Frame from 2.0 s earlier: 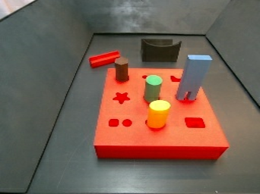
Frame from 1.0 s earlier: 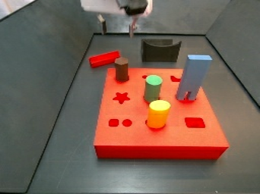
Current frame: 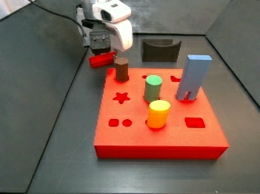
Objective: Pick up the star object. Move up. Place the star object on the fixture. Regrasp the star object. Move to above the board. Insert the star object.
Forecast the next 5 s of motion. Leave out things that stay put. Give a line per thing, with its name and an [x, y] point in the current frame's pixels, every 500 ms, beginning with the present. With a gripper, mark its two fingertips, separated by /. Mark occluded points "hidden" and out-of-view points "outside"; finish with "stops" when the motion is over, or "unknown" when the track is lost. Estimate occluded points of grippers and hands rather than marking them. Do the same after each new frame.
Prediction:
red star-shaped peg: [104, 59] [104, 59] [105, 60] [104, 60] [103, 55] [102, 44] [101, 30] [100, 14] [106, 3] [121, 1] [135, 1]
gripper: [117, 65]/[100, 58] [119, 66]/[102, 59] [115, 63]/[107, 60] [114, 62]/[106, 59] [114, 59]/[106, 57] [113, 48]/[104, 45] [113, 34]/[104, 31] [111, 16]/[102, 14] [118, 5]/[106, 4] [131, 1]/[118, 2] outside/[131, 1]

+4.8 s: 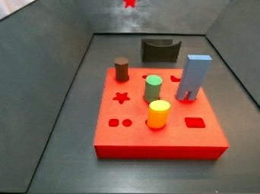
red star-shaped peg: [131, 1] [141, 1] [147, 0] [154, 0] [161, 1] [161, 19] [161, 32] [160, 41] stops
gripper: [139, 0]/[126, 1] [149, 0]/[136, 2] [154, 2]/[142, 2] [161, 2]/[149, 2] [168, 6]/[156, 6] [165, 29]/[154, 29] [165, 45]/[155, 45] [172, 47]/[149, 47] [175, 32]/[152, 32] [179, 16]/[154, 16] [186, 0]/outside

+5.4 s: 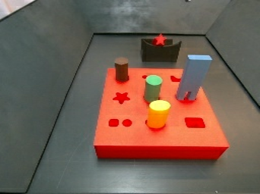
red star-shaped peg: [159, 42] [159, 42] [159, 42] [159, 42] [159, 42] [159, 42] [159, 42] [159, 42] [159, 41] [157, 26] [154, 9]
gripper: [187, 2]/outside [185, 1]/outside outside outside outside [179, 2]/[151, 0] [174, 21]/[149, 21] [172, 38]/[148, 38] [165, 43]/[155, 43] [162, 28]/[151, 28] [160, 9]/[148, 10]

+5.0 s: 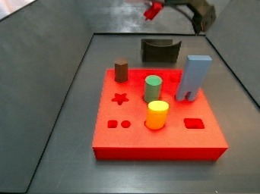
red star-shaped peg: [154, 9] hidden hidden hidden hidden hidden [121, 6] [122, 26] [122, 52] [122, 72] [121, 78]
gripper: [160, 9]/[148, 10] outside outside outside outside outside outside [137, 20]/[115, 17] [134, 58]/[116, 53] [133, 74]/[116, 68] [134, 77]/[118, 71]

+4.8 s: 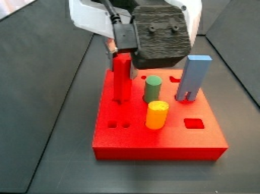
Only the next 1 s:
red star-shaped peg: [122, 78] [119, 78] [117, 86]
gripper: [134, 77]/[118, 71] [130, 80]/[115, 73] [125, 95]/[112, 87]

